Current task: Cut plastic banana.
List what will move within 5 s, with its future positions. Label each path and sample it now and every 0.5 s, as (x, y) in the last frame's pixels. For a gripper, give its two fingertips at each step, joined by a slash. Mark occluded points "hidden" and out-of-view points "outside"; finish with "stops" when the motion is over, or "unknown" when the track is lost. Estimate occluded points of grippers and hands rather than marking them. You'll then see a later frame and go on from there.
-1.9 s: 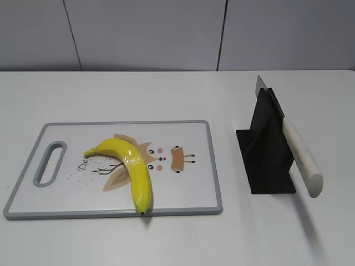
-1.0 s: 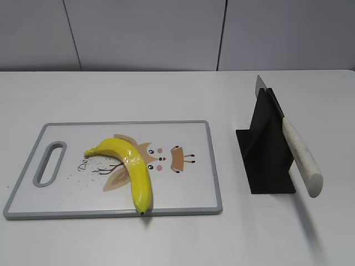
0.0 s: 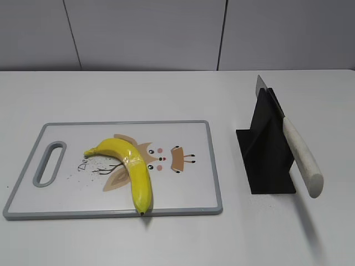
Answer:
white-handled kitchen knife: (288, 135) (288, 135) (288, 135) (288, 135) (297, 114) (294, 71) (278, 30) (220, 35) (139, 83) (122, 107) (123, 103)
robot's left gripper: outside outside outside outside outside outside outside outside outside (38, 81)/(37, 119) (59, 109)/(59, 112)
robot's right gripper: outside (313, 158)/(351, 156) (285, 167)/(319, 165) (291, 171)/(304, 171) (295, 150)/(310, 150) (308, 83)/(323, 84) (298, 40)/(311, 37) (253, 48)/(261, 41) (200, 89)/(201, 79) (188, 105)/(187, 96) (186, 102)/(186, 92)

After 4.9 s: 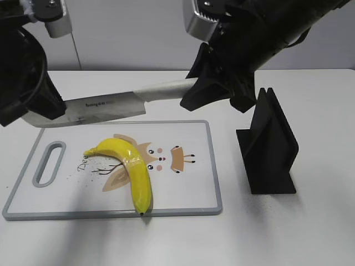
white-handled kitchen knife: (122, 104) (134, 112) (145, 138) (148, 142) (149, 127) (131, 71) (130, 56) (133, 52) (161, 41) (213, 27) (292, 40)
robot's left gripper: (58, 106)/(58, 115) (69, 105)/(69, 107) (102, 157)/(102, 158) (107, 157)/(107, 158) (100, 137)/(100, 138) (63, 66)/(63, 67) (63, 52)/(67, 68) (62, 17)/(76, 58) outside/(36, 21) outside outside
robot's right gripper: (186, 104)/(186, 94) (192, 101)/(191, 91) (202, 159)/(201, 152) (205, 164)/(203, 156) (205, 130)/(203, 121) (206, 73)/(205, 61) (203, 73)/(203, 62) (203, 71)/(202, 60) (209, 60)/(212, 50) (231, 50)/(240, 46) (300, 61)/(314, 61)

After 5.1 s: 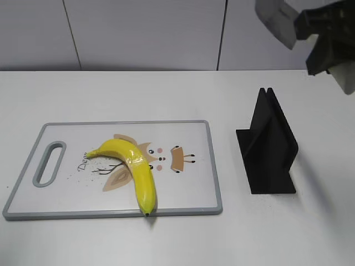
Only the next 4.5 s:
white-handled kitchen knife: (305, 42) (314, 78) (297, 95) (294, 101) (286, 121) (286, 124) (285, 127) stops
robot's right gripper: (311, 67)/(326, 67) (318, 108)/(332, 109) (299, 123)/(313, 123) (298, 128)/(310, 128) (288, 147)/(301, 148) (281, 152)/(317, 152) (295, 141)/(337, 134) outside outside outside

